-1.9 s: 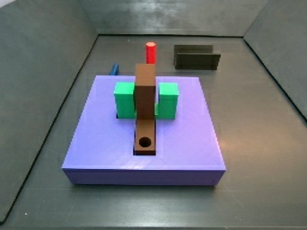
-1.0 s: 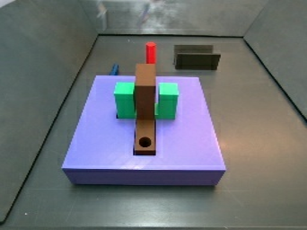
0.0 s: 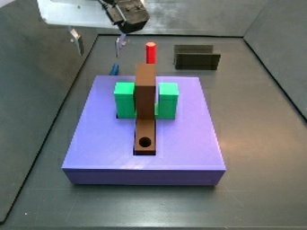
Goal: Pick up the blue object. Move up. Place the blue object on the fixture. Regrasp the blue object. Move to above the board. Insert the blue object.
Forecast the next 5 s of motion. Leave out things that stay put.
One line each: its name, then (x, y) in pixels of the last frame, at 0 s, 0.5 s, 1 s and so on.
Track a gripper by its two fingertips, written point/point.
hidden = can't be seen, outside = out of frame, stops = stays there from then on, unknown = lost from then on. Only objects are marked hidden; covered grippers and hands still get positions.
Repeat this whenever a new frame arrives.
gripper: (117, 56)/(82, 54) (120, 68)/(86, 66) (122, 74)/(89, 73) (125, 78)/(92, 77) (124, 80)/(92, 79) (122, 85)/(90, 83) (121, 86)/(90, 84) (123, 85)/(91, 84) (125, 85)/(93, 84) stops

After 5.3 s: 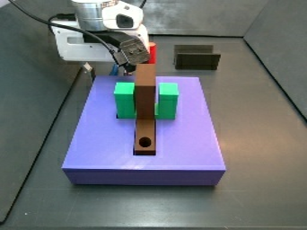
blue peg: (112, 74) (112, 74) (112, 74) (112, 74) (110, 75) (110, 75) (110, 73) (110, 66) (112, 56) (117, 47) (127, 39)
gripper: (125, 84)/(94, 83) (125, 84)/(94, 83) (125, 86)/(93, 85) (118, 86)/(99, 85) (115, 84)/(101, 83) (117, 84)/(103, 83) (116, 86)/(102, 85) (114, 69)/(99, 68) (118, 62)/(104, 61) (124, 52)/(109, 51) (134, 44)/(119, 42)

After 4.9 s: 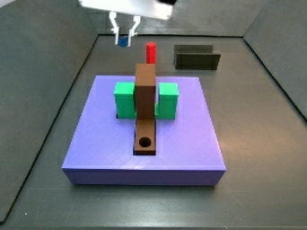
blue peg: (123, 41) (140, 29) (150, 23) (166, 23) (185, 26) (195, 27) (199, 29) (202, 34) (201, 49) stops
gripper: (131, 46)/(116, 44) (146, 33)/(131, 30) (157, 18)/(141, 14) (169, 23)/(154, 19) (196, 28)/(179, 28) (204, 25)/(188, 25) (209, 25)/(194, 25) (212, 31)/(198, 34) (210, 47)/(196, 49) stops

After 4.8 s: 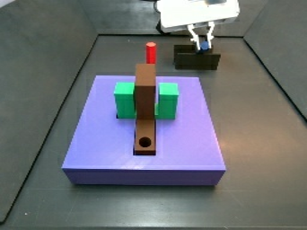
gripper: (211, 48)/(197, 50) (220, 45)/(190, 51) (229, 37)/(197, 43) (230, 36)/(199, 39) (232, 32)/(201, 34) (231, 28)/(200, 29) (229, 23)/(197, 24) (227, 26)/(195, 28) (221, 41)/(190, 45) (219, 46)/(188, 50) (218, 47)/(188, 51)

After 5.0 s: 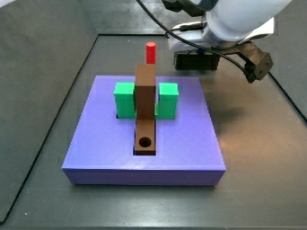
blue peg: (202, 49) (202, 49) (202, 49) (203, 47) (204, 43) hidden hidden hidden hidden (144, 1) (140, 20)
gripper: (218, 47)/(188, 51) (209, 48)/(196, 50) (207, 48)/(194, 50) (210, 46)/(196, 47) (211, 46)/(197, 47) outside outside outside outside outside outside

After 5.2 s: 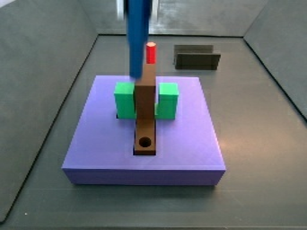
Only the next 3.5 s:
blue peg: (138, 33) (138, 73) (150, 100) (148, 106) (146, 112) (148, 120) (149, 128) (148, 134)
gripper: (156, 15)/(117, 12) (156, 64)/(118, 63) (165, 93)/(132, 95) (161, 97)/(130, 99) (160, 105)/(130, 106) (164, 117)/(134, 119) (163, 122)/(136, 123) (161, 131)/(135, 132)

